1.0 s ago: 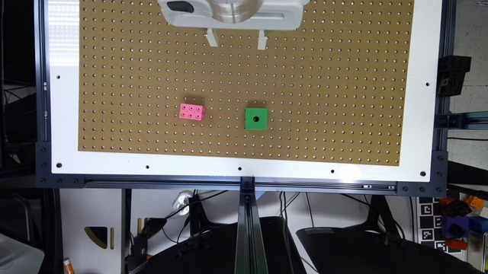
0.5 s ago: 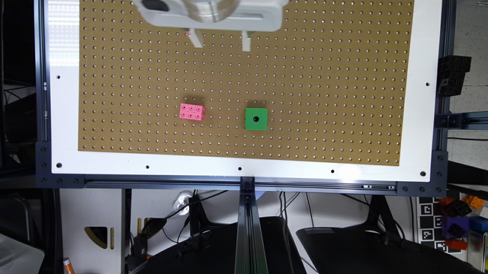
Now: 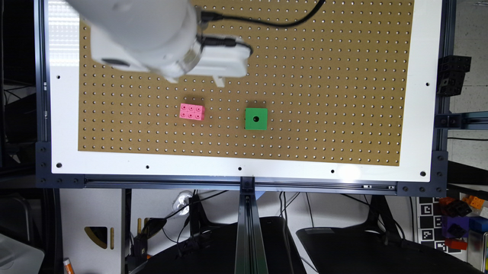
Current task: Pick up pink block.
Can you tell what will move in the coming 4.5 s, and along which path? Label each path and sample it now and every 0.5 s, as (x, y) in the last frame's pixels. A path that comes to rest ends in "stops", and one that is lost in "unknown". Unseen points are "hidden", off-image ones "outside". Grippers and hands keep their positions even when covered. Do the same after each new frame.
pink block: (192, 112) (192, 112) (192, 112) (192, 112) (192, 112) (192, 112) (192, 112) (192, 112) (188, 109) (178, 102)
gripper: (196, 78) (170, 84) (170, 85) (182, 95) (185, 103) (190, 109) (193, 110) (193, 114) (189, 112) (178, 106)

